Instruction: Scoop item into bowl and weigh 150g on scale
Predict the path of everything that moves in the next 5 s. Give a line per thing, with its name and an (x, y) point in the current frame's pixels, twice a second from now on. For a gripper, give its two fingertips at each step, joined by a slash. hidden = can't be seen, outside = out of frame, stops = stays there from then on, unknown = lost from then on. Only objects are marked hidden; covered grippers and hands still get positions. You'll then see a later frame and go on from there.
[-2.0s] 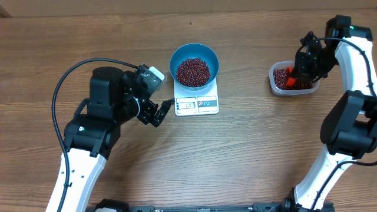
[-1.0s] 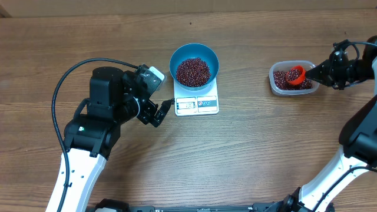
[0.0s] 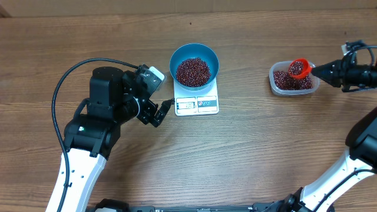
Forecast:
orange measuring scoop: (302, 69) (303, 67) (264, 62) (233, 58) (205, 49) (201, 52) (199, 54) (197, 51) (206, 49) (204, 53) (201, 51)
robot's right gripper: (313, 72)/(313, 72) (315, 70)/(315, 70) (273, 64)/(273, 64) (248, 61)/(248, 61) (215, 49)/(215, 49) (213, 52)/(213, 52) (215, 60)/(215, 60) (203, 51)/(203, 51) (210, 51)/(210, 51) (208, 54)/(208, 54) (206, 56)/(206, 56)

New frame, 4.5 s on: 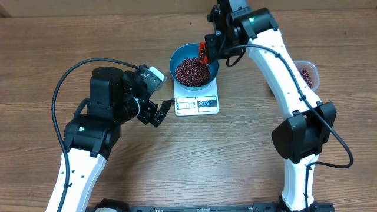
orange measuring scoop: (204, 53) (201, 51) (199, 48) (197, 46) (195, 44) (197, 39) (201, 34) (243, 30) (290, 46) (297, 69) (303, 73)
robot's right gripper: (208, 54)/(208, 54) (206, 56)/(206, 56) (202, 52)/(202, 52) (203, 52)/(203, 52) (202, 49)/(202, 49) (203, 45)/(203, 45) (206, 43)/(206, 43) (247, 26)/(247, 26) (302, 48)/(302, 48) (299, 68)/(299, 68) (306, 69)/(306, 69)

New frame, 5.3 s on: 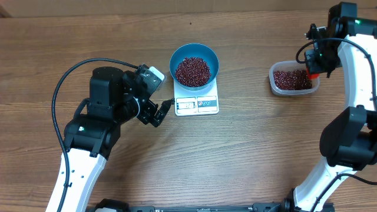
orange measuring scoop: (313, 72) (306, 80) (291, 81) (287, 78) (296, 76) (302, 71) (281, 56) (235, 54) (200, 52) (203, 45) (207, 49)
robot's right gripper: (315, 70)/(315, 70) (306, 84)/(306, 84) (289, 83)/(289, 83) (288, 81)/(288, 81) (308, 79)/(308, 79) (313, 76)/(313, 76) (294, 63)/(294, 63) (235, 54)/(235, 54) (211, 55)/(211, 55) (209, 50)/(209, 50) (212, 54)/(212, 54)

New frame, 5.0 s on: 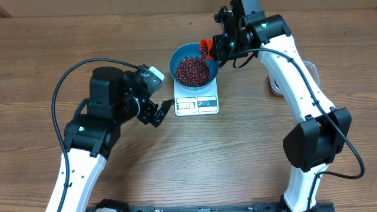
orange measuring scoop: (207, 49) (205, 51) (204, 52) (204, 53) (203, 54) (203, 54) (200, 54) stops
robot's right gripper: (212, 54)/(212, 54) (209, 57)/(209, 57) (210, 57)/(210, 57) (210, 57)/(210, 57) (210, 58)/(210, 58) (209, 59)/(209, 59) (208, 57)/(208, 57) (205, 58)/(205, 58) (212, 51)/(212, 51) (210, 53)/(210, 53) (210, 55)/(210, 55)

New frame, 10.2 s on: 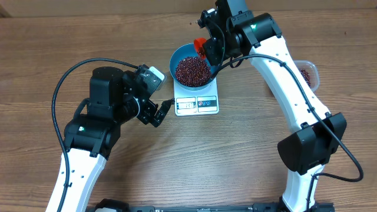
orange measuring scoop: (201, 48) (202, 50) (202, 50) (201, 50) (200, 50) (200, 50) (202, 51) (201, 51) (214, 48) (282, 53) (310, 69)
robot's right gripper: (208, 53)/(208, 53) (209, 55)/(209, 55) (209, 55)/(209, 55) (209, 55)/(209, 55) (209, 55)/(209, 55) (207, 56)/(207, 56) (209, 55)/(209, 55) (208, 56)/(208, 56) (218, 52)/(218, 52) (297, 53)/(297, 53) (308, 67)/(308, 67)

